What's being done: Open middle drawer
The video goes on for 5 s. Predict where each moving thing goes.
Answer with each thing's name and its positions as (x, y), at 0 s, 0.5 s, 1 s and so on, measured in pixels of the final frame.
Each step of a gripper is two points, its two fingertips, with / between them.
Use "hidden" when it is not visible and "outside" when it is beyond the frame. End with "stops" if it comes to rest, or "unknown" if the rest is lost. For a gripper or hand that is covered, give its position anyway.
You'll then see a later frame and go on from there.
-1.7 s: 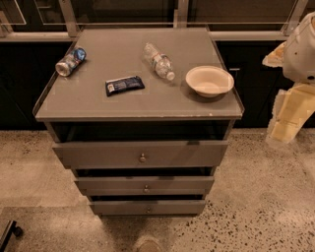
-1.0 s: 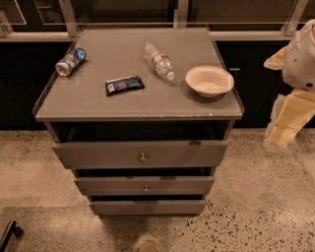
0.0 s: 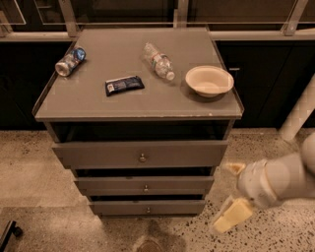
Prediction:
robot gripper: (223, 166)/(214, 230) (211, 176)/(201, 229) (199, 186)/(187, 227) (192, 196)/(186, 214) (190, 202)/(189, 206) (192, 196)/(191, 200) (194, 190)/(192, 194) (194, 184)/(193, 188) (192, 181)/(190, 185) (184, 175)/(182, 178) (182, 171)/(180, 174)

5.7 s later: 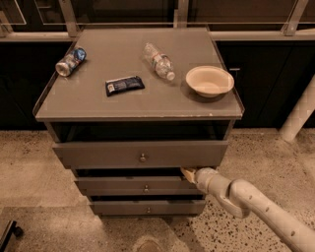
robot gripper: (182, 166)/(181, 169) (181, 167)/(180, 170) (180, 168)/(178, 171) (180, 169)/(178, 172) (181, 172)/(180, 175) (183, 175)/(182, 178) (185, 176)/(183, 179) (186, 175)/(185, 178) (188, 174)/(187, 177) (184, 171)/(183, 174) (181, 172)/(180, 175)

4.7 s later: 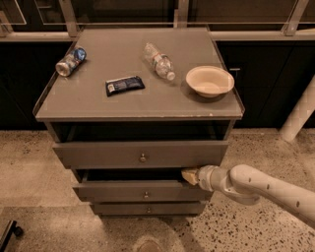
gray drawer with metal knob: (144, 188) (144, 188) (144, 188) (144, 190) (144, 191) (144, 191) (144, 191) (144, 193) (143, 198) stops
robot gripper: (183, 170)/(182, 173) (180, 173)/(179, 176) (179, 175)/(179, 178) (180, 177)/(179, 180) (180, 180)/(179, 183) (180, 179)/(179, 181) (179, 176)/(179, 178) (177, 181)/(177, 184) (177, 191)/(176, 194) (180, 192)/(180, 195) (182, 195)/(182, 198)

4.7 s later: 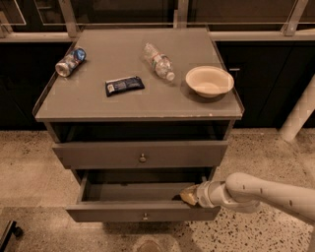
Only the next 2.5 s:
robot gripper: (181, 193)/(181, 196) (183, 196)/(182, 199) (185, 198)/(184, 201) (189, 195)/(183, 203) (192, 191)/(182, 204) (195, 189)/(181, 205)

